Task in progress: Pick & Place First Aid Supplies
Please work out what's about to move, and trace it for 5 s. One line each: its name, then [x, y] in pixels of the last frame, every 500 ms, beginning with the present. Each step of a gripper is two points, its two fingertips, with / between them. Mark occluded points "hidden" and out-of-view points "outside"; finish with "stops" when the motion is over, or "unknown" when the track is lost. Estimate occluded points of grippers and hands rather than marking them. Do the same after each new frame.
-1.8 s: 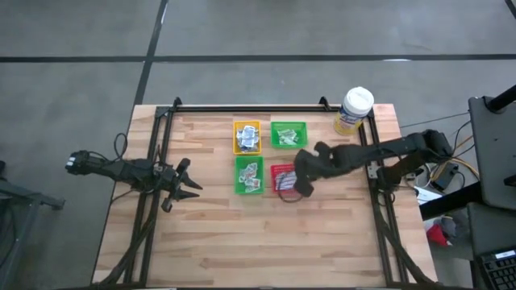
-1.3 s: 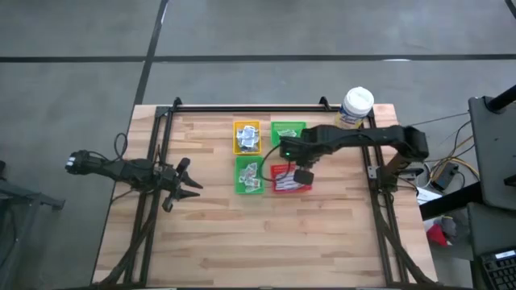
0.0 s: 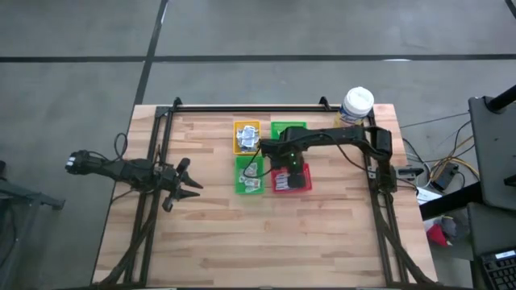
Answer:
robot's right gripper: [296, 173]/[296, 173] [290, 179]/[290, 179] [291, 174]/[291, 174] [293, 174]/[293, 174] [295, 176]/[295, 176] [294, 177]/[295, 174] [298, 171]/[298, 168] [301, 164]/[301, 164] [298, 179]/[298, 179] [315, 180]/[315, 180] [327, 177]/[327, 177]

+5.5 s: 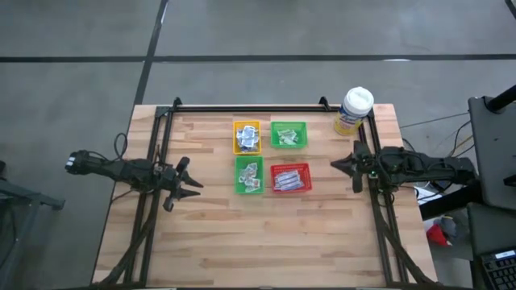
robot's right gripper: [330, 165]/[330, 165] [330, 160]/[330, 160] [324, 173]/[324, 173] [325, 174]/[325, 174] [325, 173]/[325, 173] [336, 199]/[336, 199] [380, 227]/[380, 227] [360, 212]/[360, 212] [330, 185]/[330, 185] [328, 180]/[328, 180] [328, 180]/[328, 180]

